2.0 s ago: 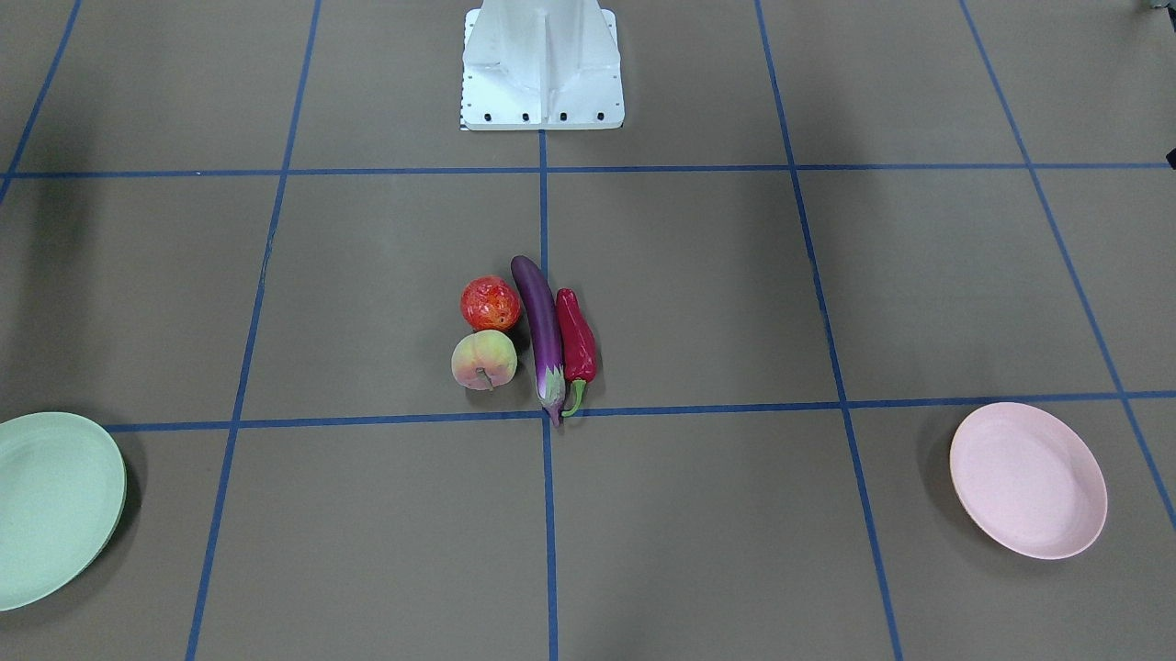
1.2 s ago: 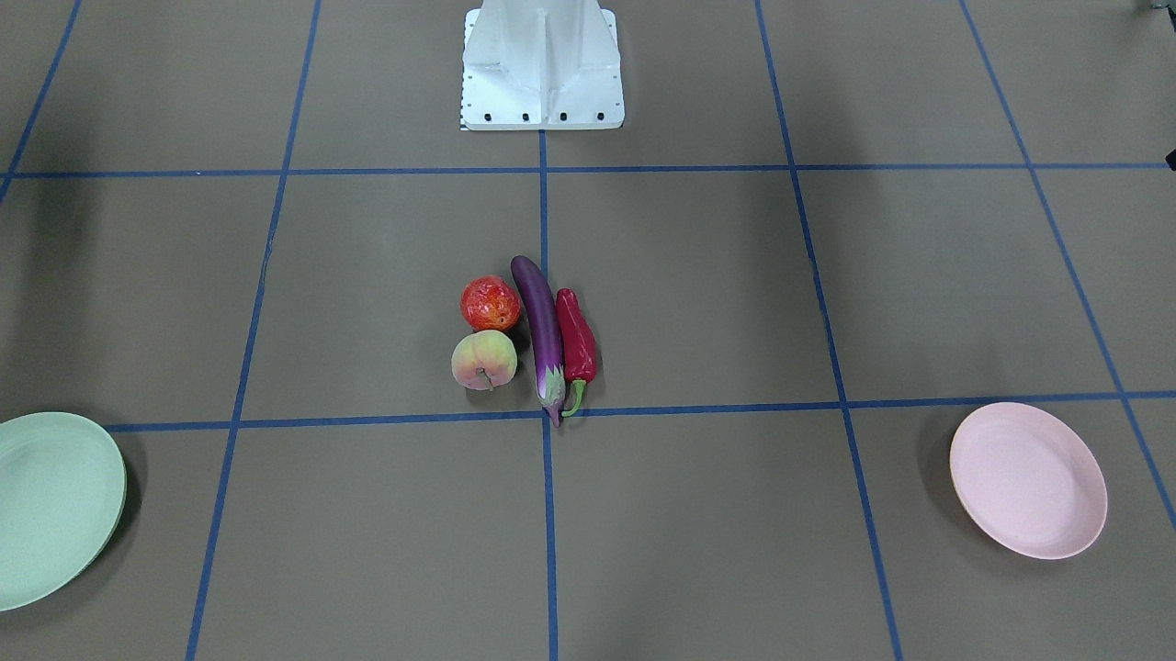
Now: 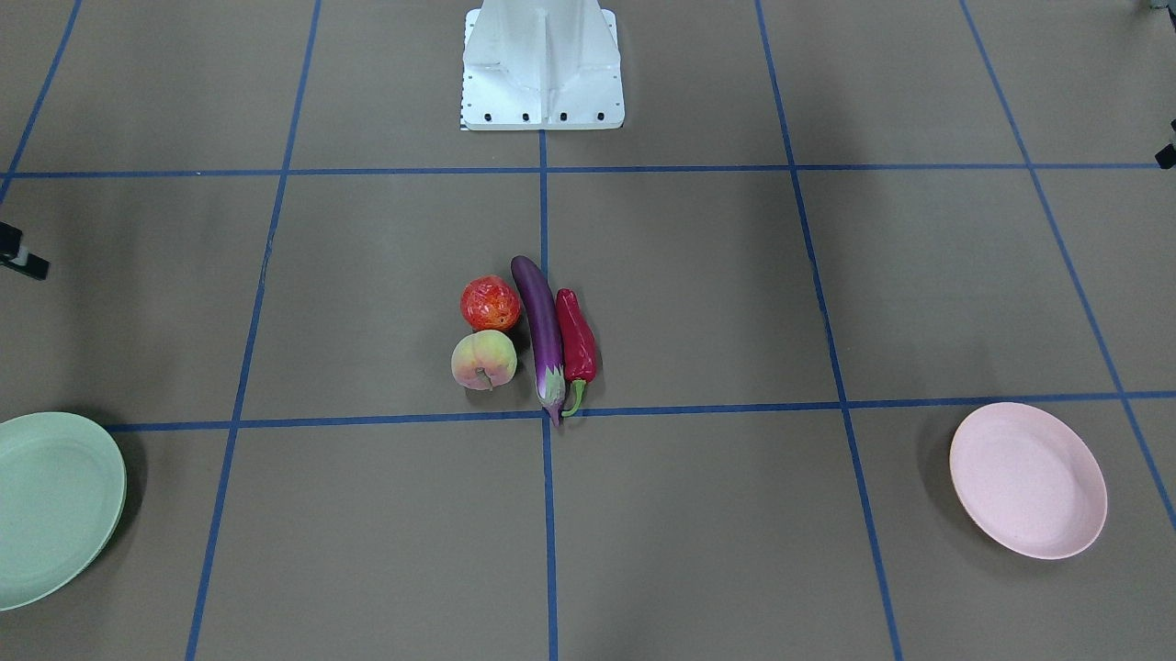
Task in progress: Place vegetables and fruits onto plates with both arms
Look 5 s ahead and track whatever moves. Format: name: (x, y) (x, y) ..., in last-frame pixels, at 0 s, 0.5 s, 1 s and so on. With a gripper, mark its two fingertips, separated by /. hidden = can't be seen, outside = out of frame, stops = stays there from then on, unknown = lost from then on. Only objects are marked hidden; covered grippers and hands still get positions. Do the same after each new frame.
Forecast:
peach: (483, 360) (483, 360) (483, 360) (483, 360) (483, 360) (483, 360) (483, 360) (483, 360) (479, 364) (466, 377) (453, 390)
robot's left gripper: outside/(1158, 167) outside/(1157, 167) outside/(1156, 168) outside/(1154, 170) outside/(1154, 171) outside/(1154, 173) outside/(1155, 173) outside/(1155, 173) outside/(1155, 174) outside/(1155, 174) (1167, 205)/(1107, 192)
robot's right gripper: (122, 287)/(60, 301) (314, 301)/(246, 312) (430, 305)/(362, 315) (468, 328)/(401, 335) (487, 342)/(421, 348) (498, 346)/(432, 352) (507, 348)/(442, 352) (514, 353)/(449, 357) (513, 355)/(449, 358) (512, 356)/(457, 359) (475, 388)/(417, 388)

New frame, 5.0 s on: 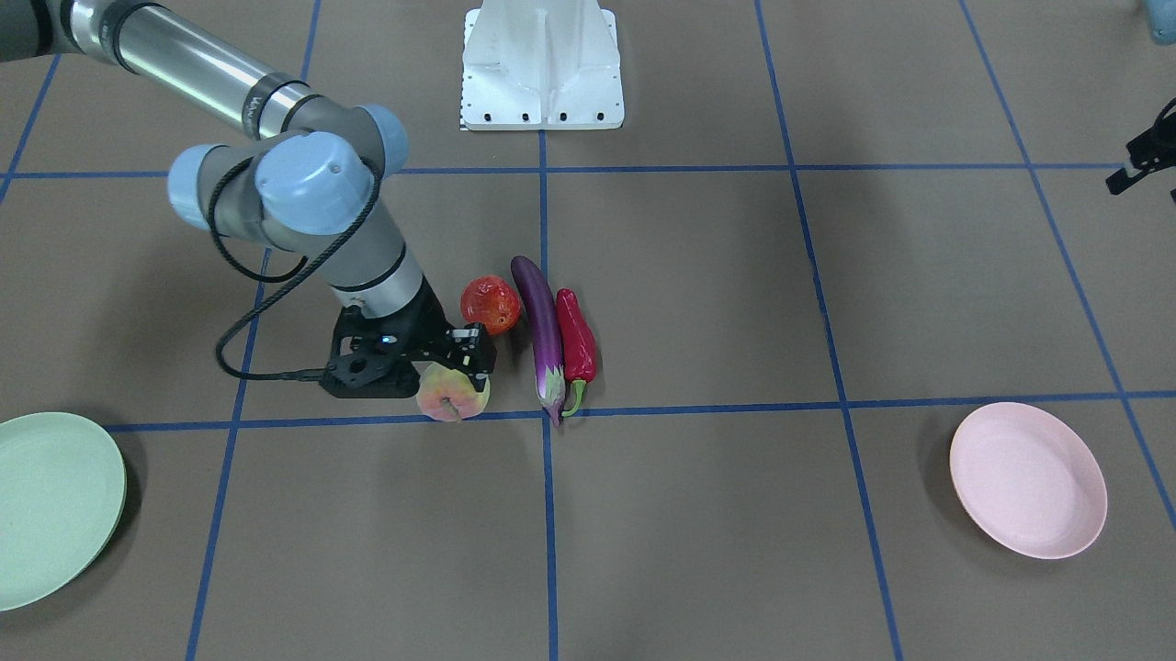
peach: (452, 391) (286, 434) (119, 476) (6, 505) hidden hidden hidden (2, 491) stops
red chili pepper: (577, 345) (577, 345) (577, 345) (577, 345) (577, 345) (577, 345) (577, 345) (578, 345) (581, 347) (633, 356) (716, 370)
robot's left gripper: (1158, 207)/(1098, 195) (991, 239)/(936, 230) (795, 272)/(734, 269) (686, 304)/(619, 306) (613, 330)/(546, 337) (601, 331)/(536, 337) (609, 343)/(552, 349) (609, 348)/(559, 353) (606, 348)/(560, 352) (591, 344)/(565, 347) (625, 349)/(598, 353)
robot's right gripper: (465, 394)/(407, 393) (252, 473)/(188, 469) (48, 525)/outside (6, 505)/outside (6, 496)/outside (14, 491)/outside (15, 488)/outside (17, 484)/outside (22, 480)/outside (26, 475)/outside (28, 474)/outside

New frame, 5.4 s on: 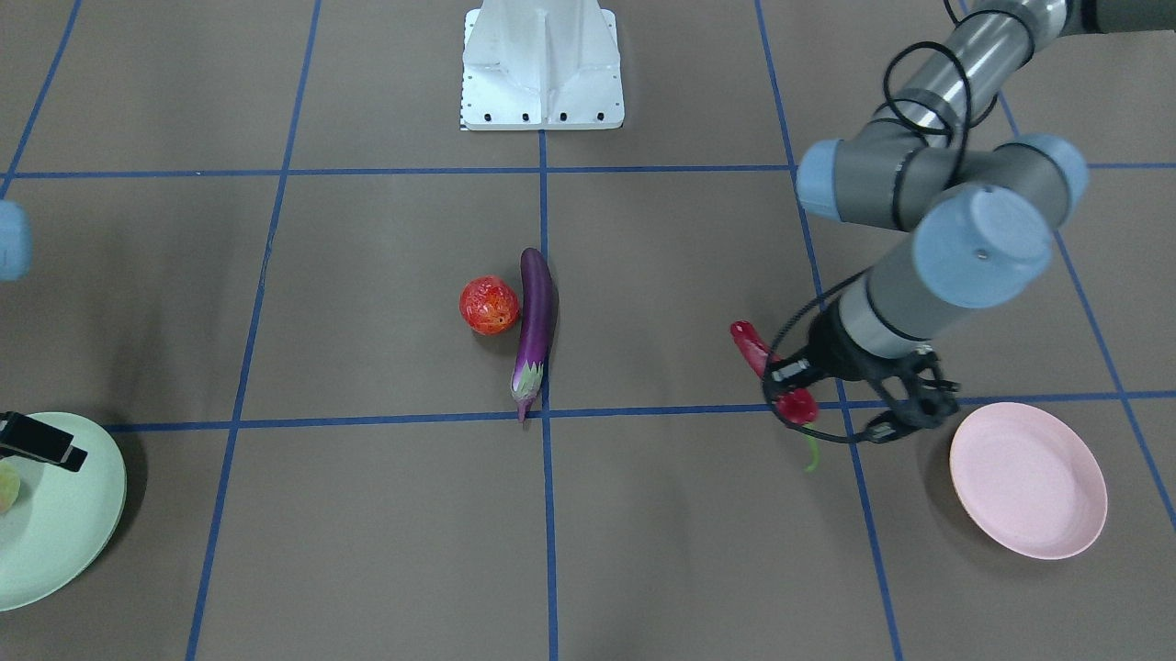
red pomegranate: (491, 305) (491, 305) (491, 305) (491, 305) (491, 305) (491, 305) (489, 306) (465, 316) (390, 350) (315, 383) (176, 439)
red chili pepper: (777, 380) (941, 428) (1047, 467) (1028, 484) (1023, 495) (1019, 506) stops
robot's left gripper: (790, 385)/(765, 394) (1006, 447)/(983, 460) (1074, 464)/(1051, 478) (1077, 479)/(1050, 496) (1092, 477)/(1033, 512) (1061, 471)/(1005, 511) (958, 437)/(906, 481) (737, 359)/(682, 396) (628, 324)/(567, 353) (578, 319)/(516, 332) (577, 324)/(514, 322)
robot's right gripper: (84, 460)/(15, 451) (295, 371)/(232, 364) (399, 307)/(337, 305) (463, 288)/(405, 280) (495, 287)/(441, 275) (508, 303)/(455, 288) (510, 302)/(458, 286) (506, 303)/(465, 290) (456, 332)/(414, 317) (264, 409)/(216, 391) (125, 469)/(69, 454)

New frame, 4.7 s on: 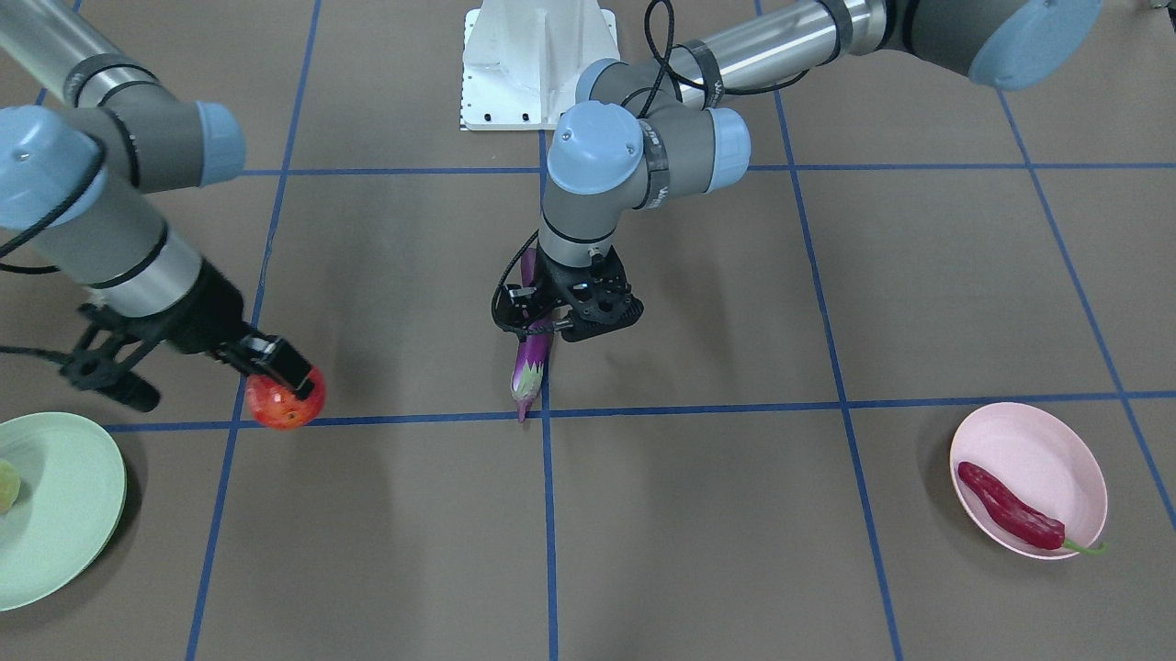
red pomegranate: (285, 397) (104, 466) (41, 491) (39, 492) (51, 485) (56, 483) (66, 476) (75, 469) stops
purple eggplant: (535, 330) (535, 330) (559, 329) (595, 326) (751, 350) (838, 376) (953, 430) (1068, 484) (1073, 483) stops
robot's left gripper: (576, 319)/(512, 324) (573, 326)/(511, 324) (550, 330)/(510, 328) (557, 321)/(528, 319) (770, 346)/(743, 351) (951, 386)/(931, 402) (1073, 431)/(1062, 454) (1084, 480)/(1074, 506) (1083, 459)/(1055, 517) (1077, 381)/(1033, 420) (1108, 294)/(1042, 302)
robot's right gripper: (198, 437)/(147, 421) (94, 481)/(37, 467) (47, 498)/outside (49, 495)/outside (68, 487)/outside (105, 463)/(35, 447) (122, 447)/(55, 430) (124, 425)/(58, 410) (116, 415)/(50, 401) (37, 388)/outside outside

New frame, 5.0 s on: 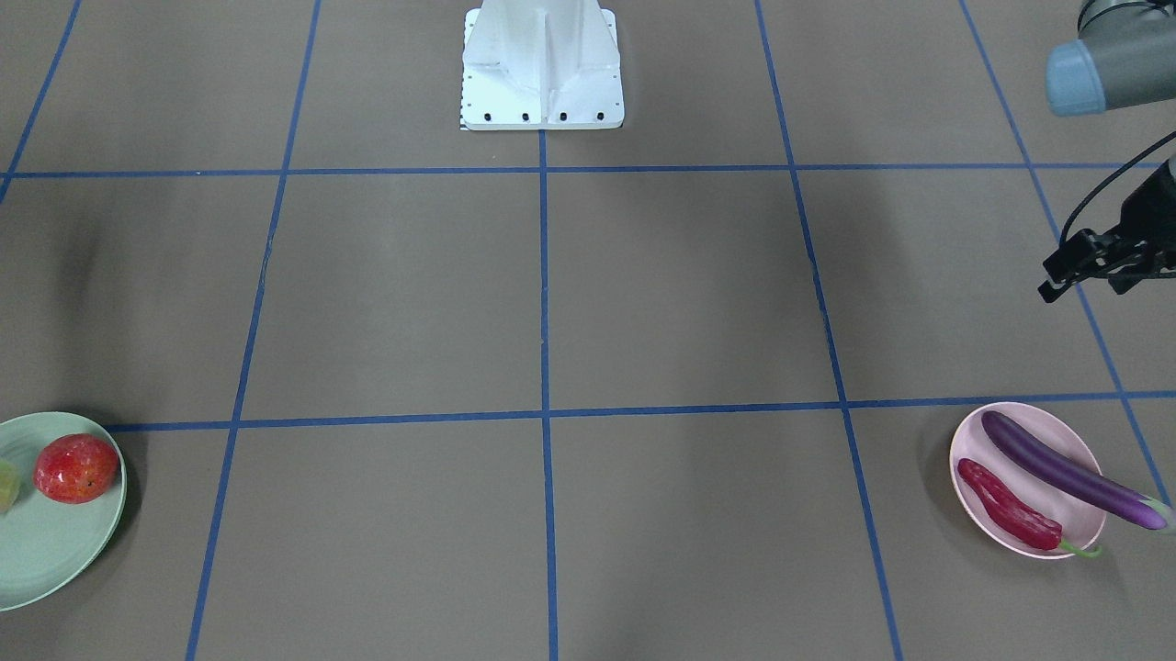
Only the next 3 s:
robot's left gripper: (1114, 292)/(1047, 298) outside/(1146, 260) outside outside outside/(1174, 240) stops

